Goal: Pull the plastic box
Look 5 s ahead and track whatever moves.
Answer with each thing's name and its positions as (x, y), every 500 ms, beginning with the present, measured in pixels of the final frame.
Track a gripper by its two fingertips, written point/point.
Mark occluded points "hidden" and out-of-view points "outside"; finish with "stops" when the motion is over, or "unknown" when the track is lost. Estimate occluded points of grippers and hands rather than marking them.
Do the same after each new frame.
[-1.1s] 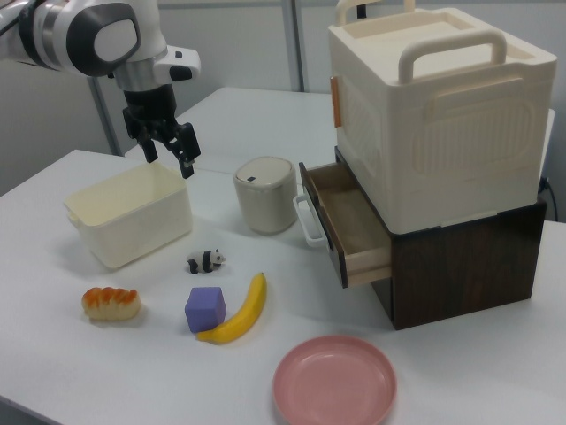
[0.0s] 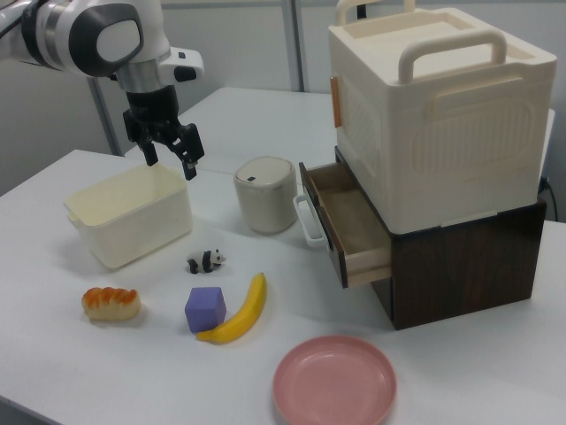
cream plastic box: (130, 215) (130, 215) (130, 215) (130, 215) (130, 215) (130, 215) (130, 215) (130, 215) (130, 215) (133, 219) (141, 226)
gripper: (192, 178)/(157, 166) (192, 175)/(151, 168) (195, 172)/(149, 172) (197, 175)/(149, 184) (176, 170)/(136, 187) (166, 180)/(131, 199) (152, 175)/(118, 195) (155, 187)/(120, 204) (158, 205)/(124, 223) (162, 214)/(128, 234) (172, 221)/(137, 241)

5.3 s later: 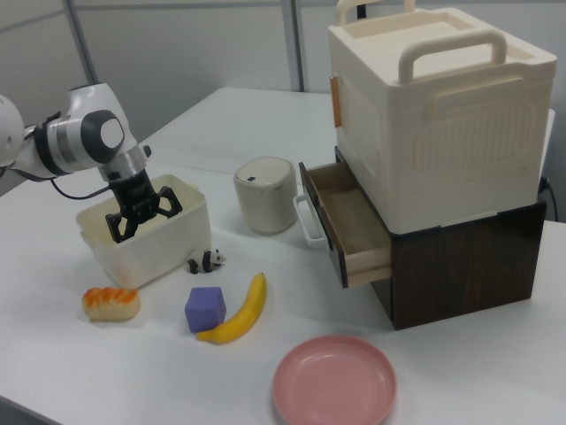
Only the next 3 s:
gripper: (177, 235)/(142, 255) (181, 224)/(144, 244) (171, 182)/(131, 195) (197, 185)/(160, 182) (199, 176)/(161, 168) (176, 173)/(137, 167) unknown

